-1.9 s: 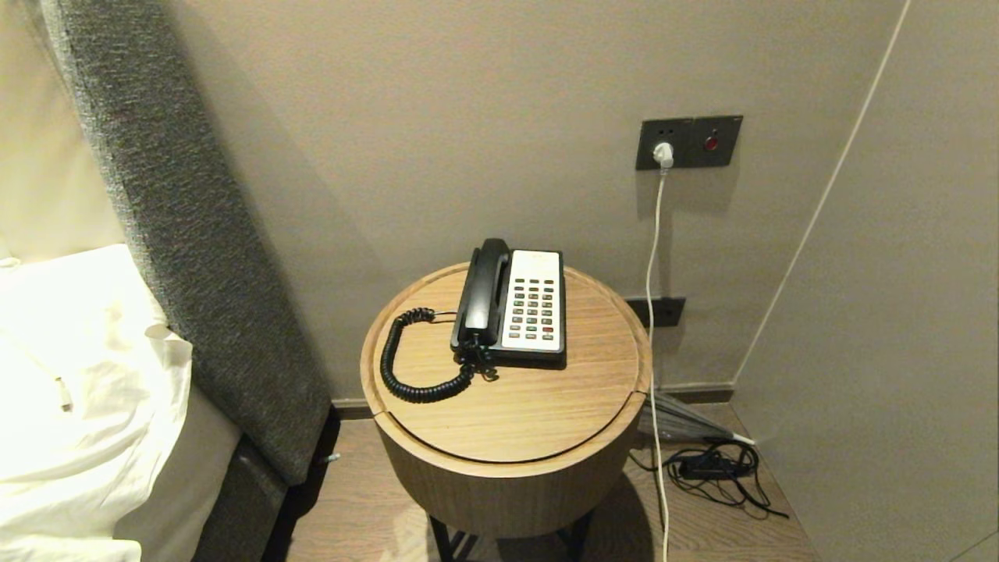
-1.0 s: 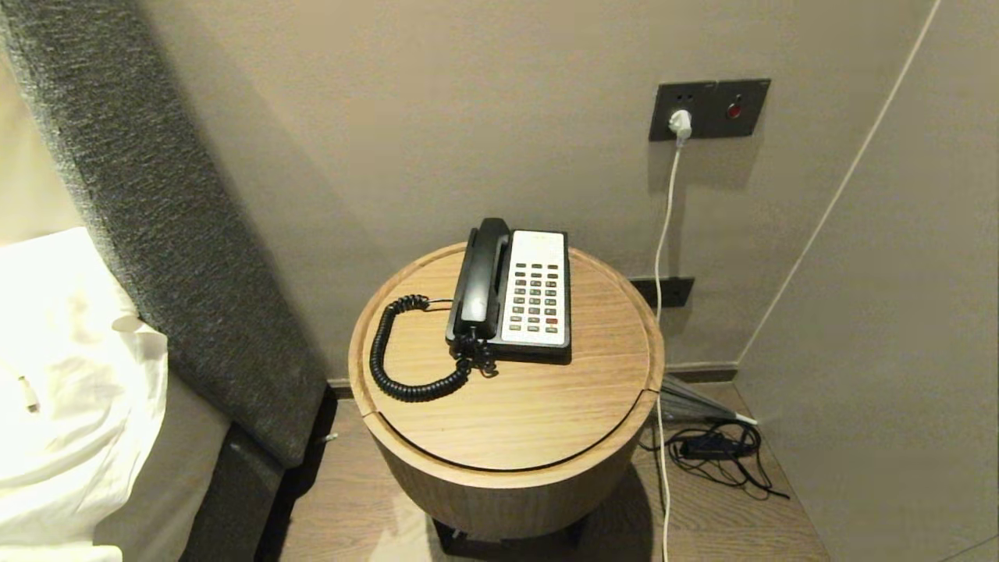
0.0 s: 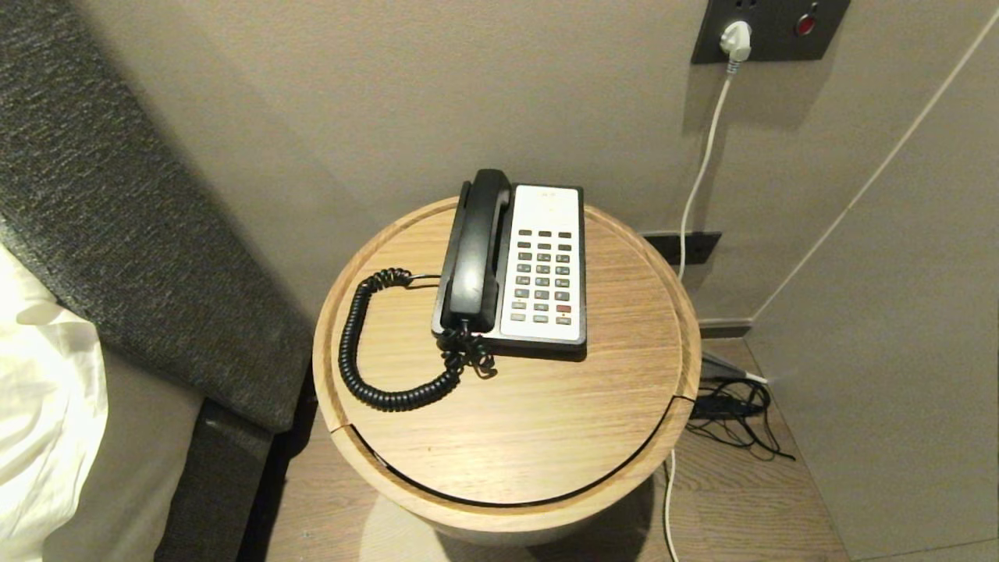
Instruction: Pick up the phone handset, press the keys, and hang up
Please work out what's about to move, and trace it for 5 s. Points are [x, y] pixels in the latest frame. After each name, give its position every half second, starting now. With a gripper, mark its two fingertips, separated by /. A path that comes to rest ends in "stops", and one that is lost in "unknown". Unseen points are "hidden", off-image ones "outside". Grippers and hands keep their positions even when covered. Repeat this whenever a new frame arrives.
robot's left gripper: outside outside outside [242, 72]/[245, 72] [432, 180]/[436, 181] [468, 229]/[472, 229] [469, 236]/[473, 237] [457, 223]/[483, 230] [437, 225]/[507, 245] [423, 224]/[505, 245] [423, 230]/[508, 252]

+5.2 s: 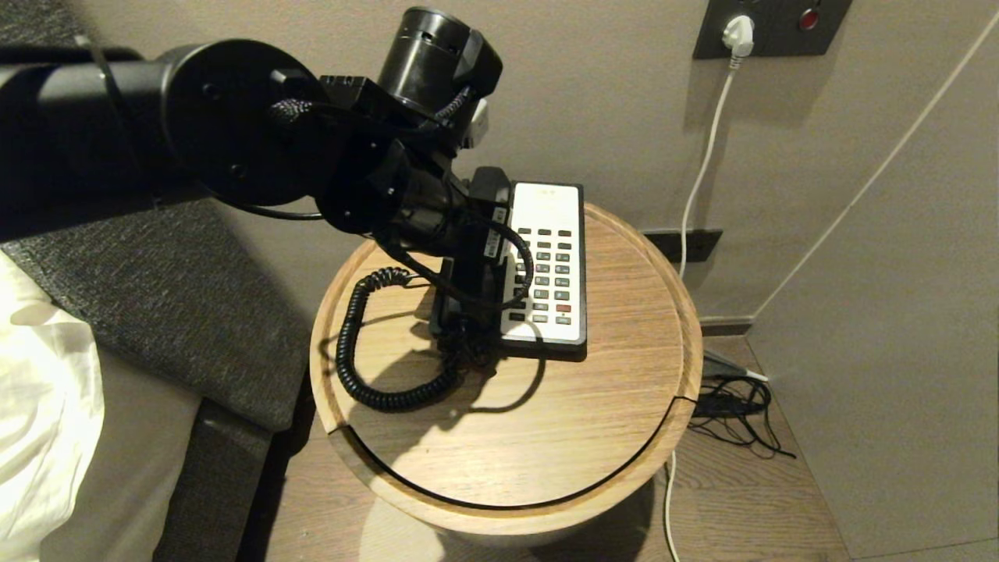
black phone handset: [478, 247] [473, 244] [449, 218] [358, 138] [150, 51] [52, 24] [16, 39] [18, 43] [21, 54] [23, 62] [24, 63]
robot's left gripper: [435, 233]/[500, 249] [453, 234]/[488, 241] [444, 211]/[482, 217] [371, 115]/[420, 105] [158, 50]/outside outside outside outside outside outside outside
robot's right gripper: outside outside outside outside outside [795, 382]/[797, 380] outside outside [676, 231]/[677, 231] [537, 197]/[539, 198] [517, 252]/[519, 252]

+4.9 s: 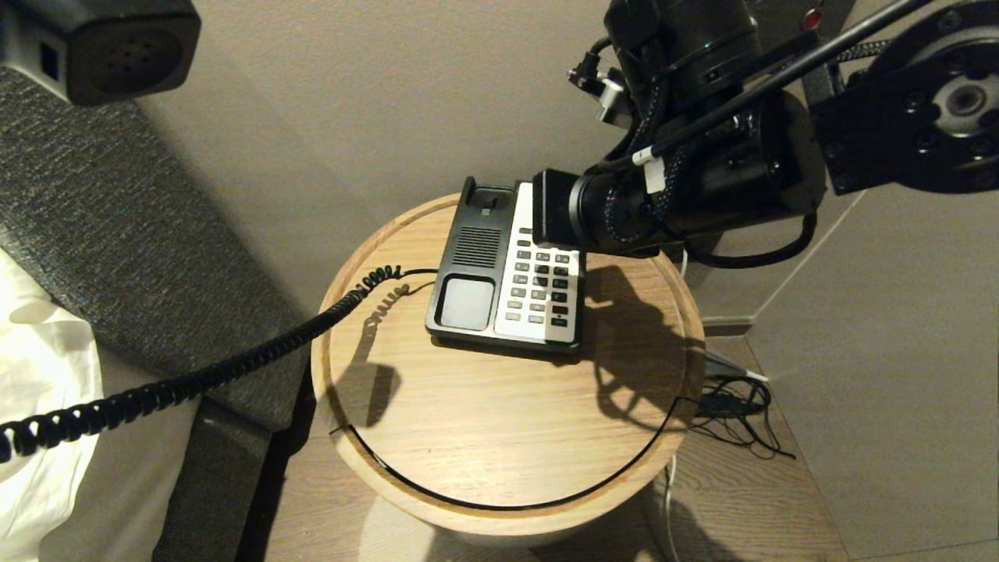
black phone handset: [23, 62] [25, 64] [25, 64] [22, 65] [16, 68] [17, 70] [20, 74] [23, 78] [23, 81] [27, 91] [26, 94]
robot's right gripper: [517, 247]/[519, 247] [509, 263]/[511, 263] [503, 269]/[505, 269] [511, 269]/[513, 269] [516, 265]/[518, 265] [520, 266]/[522, 266] [529, 281]/[531, 281] [530, 291]/[532, 291] [536, 280]/[538, 280] stops

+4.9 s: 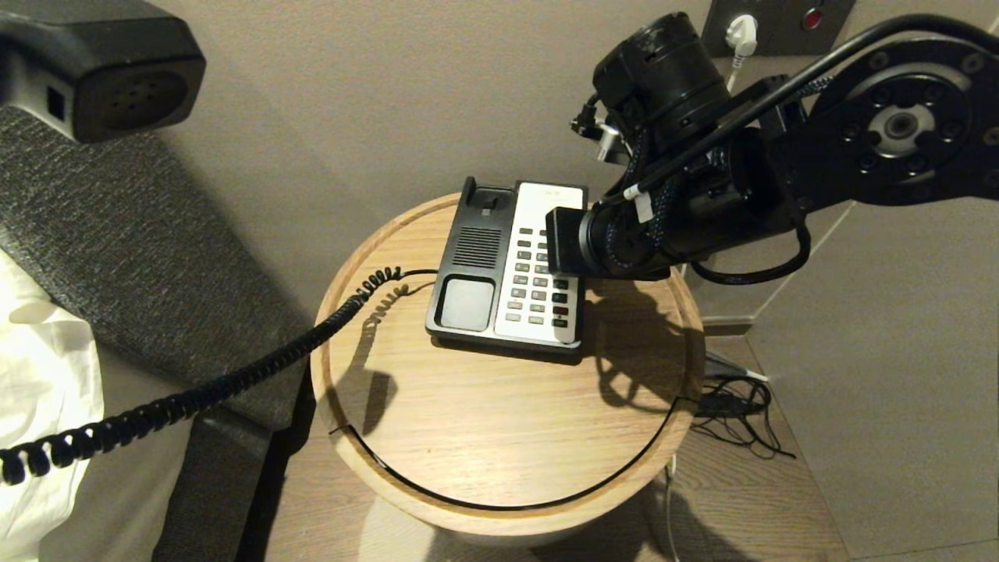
black phone handset: [27, 94] [22, 97] [20, 99] [23, 111] [23, 119] [22, 119] [21, 116] [20, 119] [19, 124] [17, 131] [12, 136]
robot's right gripper: [538, 278]/[540, 278] [542, 280]/[544, 280] [535, 280]/[537, 280] [557, 307]/[559, 307] [554, 327]/[556, 327] [540, 335]/[542, 335] stops

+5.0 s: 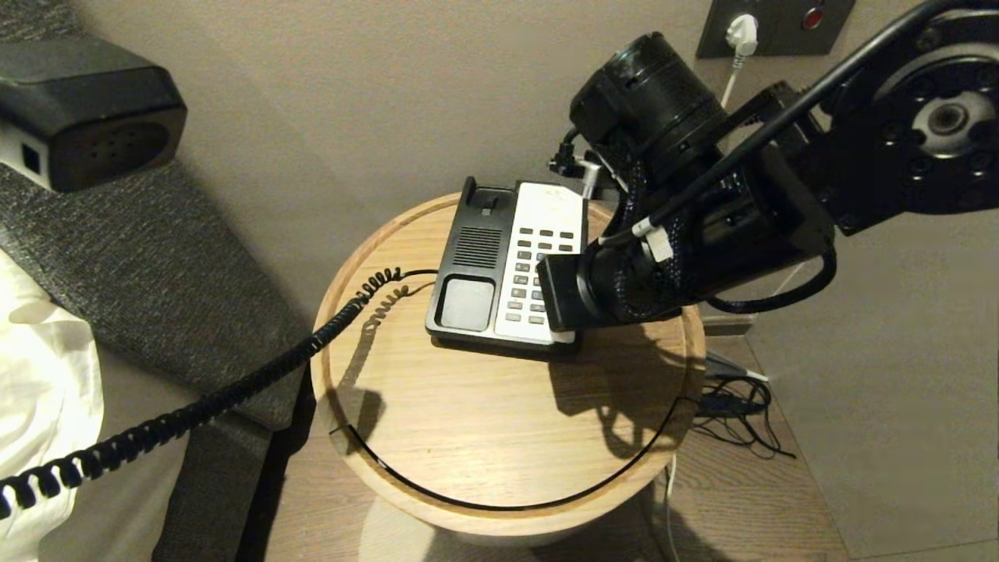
black phone handset: [12, 136] [14, 143] [55, 175] [237, 201] [369, 208] [462, 224] [472, 239] [478, 245] stops
robot's left gripper: outside outside outside [244, 187]/[286, 173] [403, 167]/[446, 163] [448, 198]/[487, 200] [455, 212]/[492, 214] [461, 226]/[497, 229] [460, 230]/[496, 234] [458, 237]/[494, 242] [443, 231]/[507, 239]
robot's right gripper: [536, 335]/[539, 334] [540, 331]/[543, 330] [639, 288]/[641, 288] outside outside stops

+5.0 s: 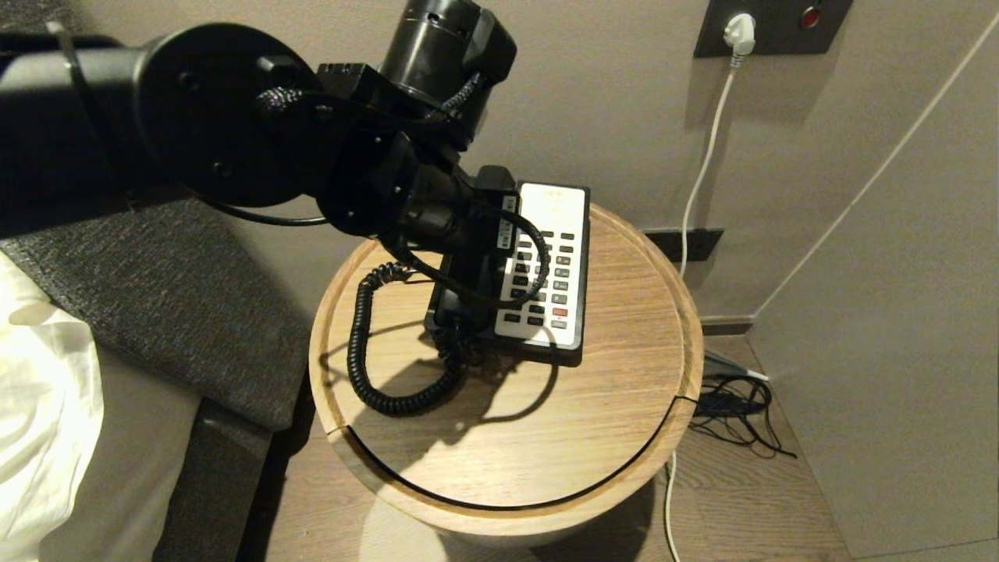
robot's left gripper: [443, 231]/[507, 239] [408, 197]/[493, 198] [285, 165]/[291, 164] [77, 207]/[81, 206] [19, 188]/[22, 186] [6, 191]/[9, 189] [9, 194]/[12, 192] [12, 207]/[15, 205] [14, 220]/[17, 218] [10, 235]/[13, 234] [8, 258]/[11, 256]
robot's right gripper: outside outside outside [815, 243]/[817, 244] [582, 338]/[585, 338] [549, 345]/[552, 344] [551, 332]/[553, 332] [549, 332]/[551, 332] [548, 335]/[550, 335] [552, 329]/[554, 329] [551, 325]/[553, 325]

